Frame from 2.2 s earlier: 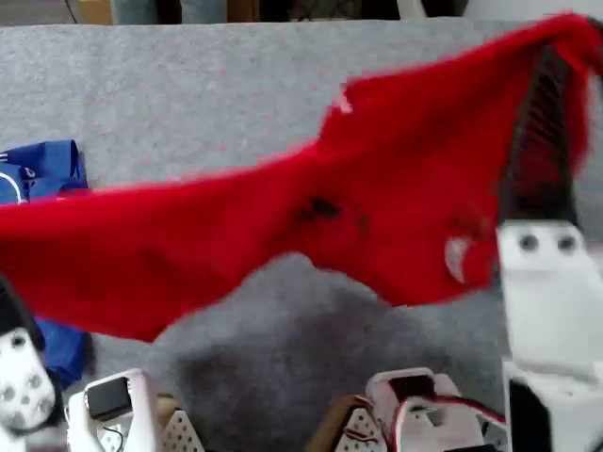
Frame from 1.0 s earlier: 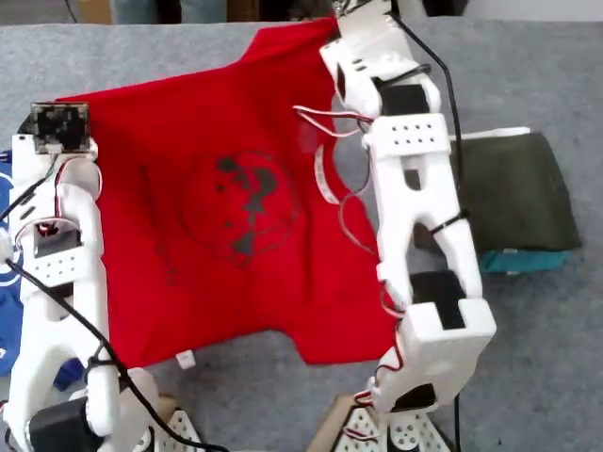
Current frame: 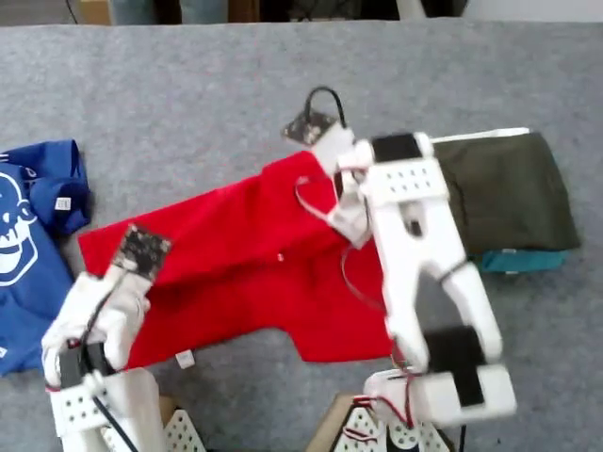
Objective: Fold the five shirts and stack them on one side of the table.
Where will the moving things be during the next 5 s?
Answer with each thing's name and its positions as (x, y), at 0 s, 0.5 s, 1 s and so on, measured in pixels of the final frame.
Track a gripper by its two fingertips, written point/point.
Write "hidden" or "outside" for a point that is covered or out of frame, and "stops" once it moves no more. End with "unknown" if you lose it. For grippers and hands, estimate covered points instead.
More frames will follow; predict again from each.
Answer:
red t-shirt: (250, 266) (251, 274) (252, 278) (252, 281) (252, 284) (253, 284) (252, 283) (250, 279) (250, 279) (248, 275) (242, 254)
left gripper: (125, 287)/(132, 290) (119, 324)/(126, 327) (108, 329)/(118, 333) (98, 319)/(112, 326) (88, 309)/(107, 318) (88, 244)/(115, 249) (98, 253)/(124, 252) (85, 254)/(109, 252) (86, 250)/(110, 248) (84, 250)/(108, 248) (79, 229)/(102, 225)
right gripper: (334, 209)/(340, 206) (363, 285)/(369, 281) (378, 308)/(386, 301) (378, 298)/(390, 287) (377, 288)/(394, 272) (337, 219)/(356, 207) (339, 199)/(358, 190) (347, 186)/(365, 179) (350, 178)/(368, 170) (350, 192)/(368, 185) (344, 177)/(362, 168)

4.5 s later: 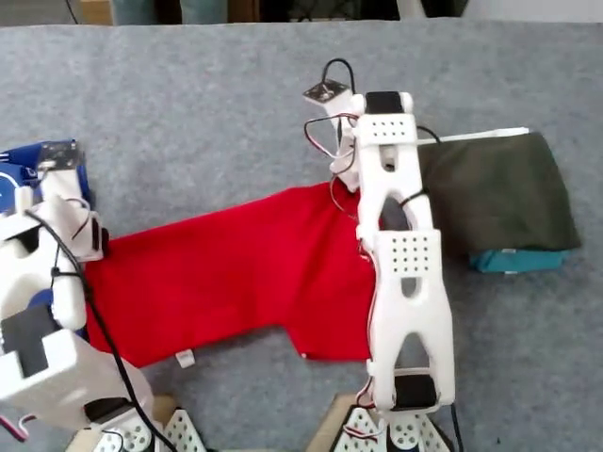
red t-shirt: (248, 275) (242, 252) (239, 240) (239, 235) (239, 234) (239, 234) (239, 234) (239, 234) (239, 233) (235, 230) (226, 226)
left gripper: (84, 250)/(107, 248) (79, 227)/(102, 223) (80, 216)/(102, 212) (84, 212)/(107, 208) (87, 214)/(109, 210) (88, 218)/(111, 214) (90, 222)/(113, 219) stops
right gripper: (350, 193)/(367, 186) (343, 176)/(362, 167) (345, 162)/(363, 152) (351, 150)/(369, 141) (341, 181)/(355, 169) (319, 240)/(328, 223) (298, 299)/(301, 277) (293, 309)/(294, 293) (295, 298)/(296, 289) (298, 272)/(299, 264) (292, 238)/(294, 230)

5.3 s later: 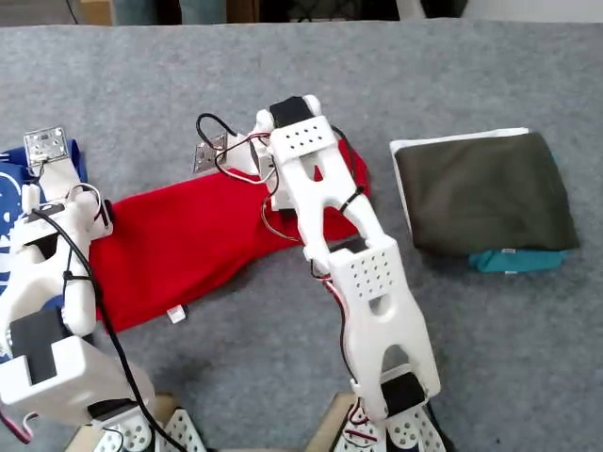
red t-shirt: (221, 224) (223, 225) (224, 226) (223, 227) (224, 227) (235, 225) (262, 215) (285, 205) (294, 202) stops
left gripper: (90, 223)/(113, 219) (90, 224)/(110, 220) (93, 223)/(115, 218) (87, 253)/(118, 240) (108, 262)/(122, 257) (137, 249)/(145, 247) (195, 197)/(202, 196) (285, 169)/(291, 169) (322, 164)/(329, 164) (332, 162)/(349, 157) (312, 145)/(337, 137)
right gripper: (285, 216)/(286, 208) (283, 185)/(291, 172) (289, 185)/(301, 167) (311, 231)/(322, 209) (328, 257)/(341, 234) (339, 254)/(351, 231) (416, 199)/(432, 179) (492, 169)/(510, 153) (492, 169)/(510, 153) (492, 169)/(510, 153) (481, 174)/(498, 157)

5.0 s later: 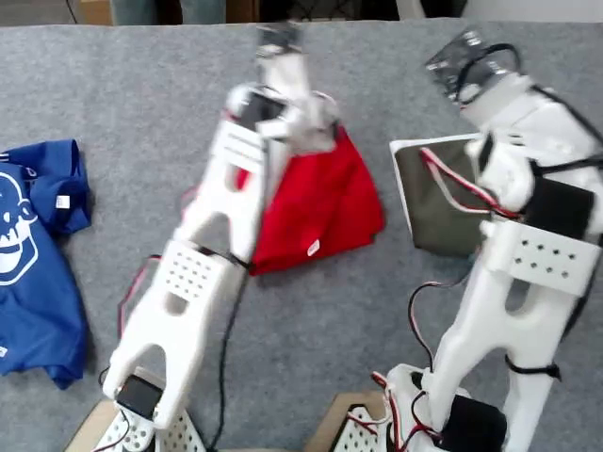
red t-shirt: (298, 201) (298, 201) (298, 201) (298, 201) (299, 201) (300, 201) (300, 201) (299, 201) (299, 201) (312, 192) (328, 180)
left gripper: (312, 145)/(337, 137) (206, 181)/(220, 176) (142, 202)/(150, 200) (145, 189)/(152, 186) (159, 175)/(166, 173) (188, 176)/(195, 174) (217, 176)/(224, 175) (182, 172)/(190, 170) (172, 170)/(180, 169) (169, 170)/(176, 168) (165, 168)/(172, 167)
right gripper: (481, 174)/(498, 157) (352, 187)/(368, 173) (307, 207)/(322, 196) (363, 203)/(380, 194) (386, 194)/(404, 184) (381, 213)/(401, 202) (377, 232)/(397, 220) (356, 233)/(382, 229) (348, 236)/(365, 234) (360, 216)/(372, 215) (375, 191)/(385, 190)

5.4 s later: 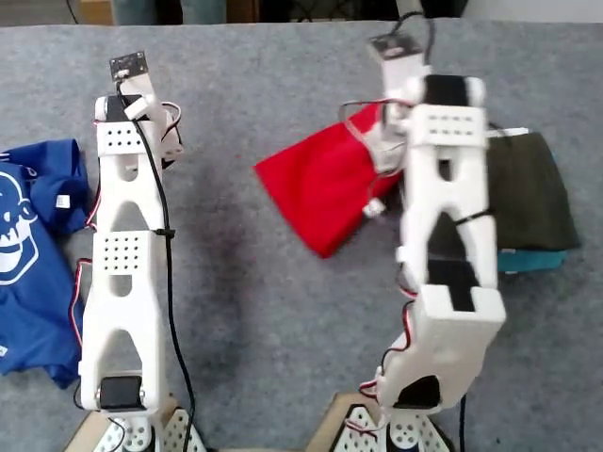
red t-shirt: (341, 171) (434, 173) (477, 176) (482, 178) (485, 180) (488, 184) stops
blue t-shirt with white print: (34, 259) (34, 259) (34, 259) (34, 259) (34, 259) (34, 259) (36, 261) (47, 267) (86, 276) (147, 278) (183, 279)
left gripper: (161, 168)/(169, 166) (161, 168)/(169, 166) (161, 168)/(169, 166) (159, 168)/(166, 166) (114, 156)/(124, 153) (41, 137)/(57, 132) (20, 201)/(32, 202) (41, 226)/(51, 227) (81, 226)/(90, 223) (51, 279)/(65, 273) (34, 316)/(48, 309)
right gripper: (387, 171)/(396, 170) (496, 185)/(504, 186) (543, 198)/(550, 199) (550, 194)/(563, 198) (548, 188)/(564, 193) (540, 187)/(554, 192) (501, 154)/(516, 158) (460, 134)/(475, 134) (393, 149)/(408, 145) (293, 192)/(305, 182) (217, 225)/(227, 210)

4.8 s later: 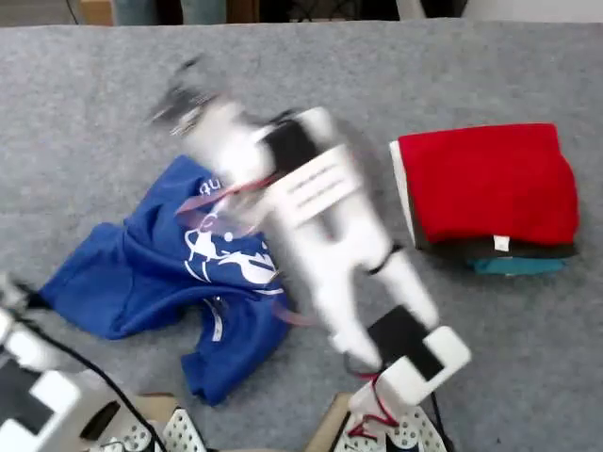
left gripper: (34, 311)/(49, 303) (33, 324)/(47, 317) (41, 314)/(53, 304) (46, 320)/(56, 313) (51, 327)/(59, 321) (53, 330)/(62, 324) (52, 329)/(65, 318) (41, 329)/(59, 316) (34, 331)/(54, 321) (87, 312)/(110, 301) (191, 285)/(215, 275)
right gripper: (234, 218)/(244, 204) (191, 235)/(203, 218) (191, 241)/(202, 223) (264, 233)/(274, 222) (328, 233)/(337, 228) (357, 270)/(365, 266) (291, 279)/(300, 269) (200, 272)/(210, 256) (182, 253)/(192, 238) (227, 177)/(238, 165) (299, 127)/(313, 119)

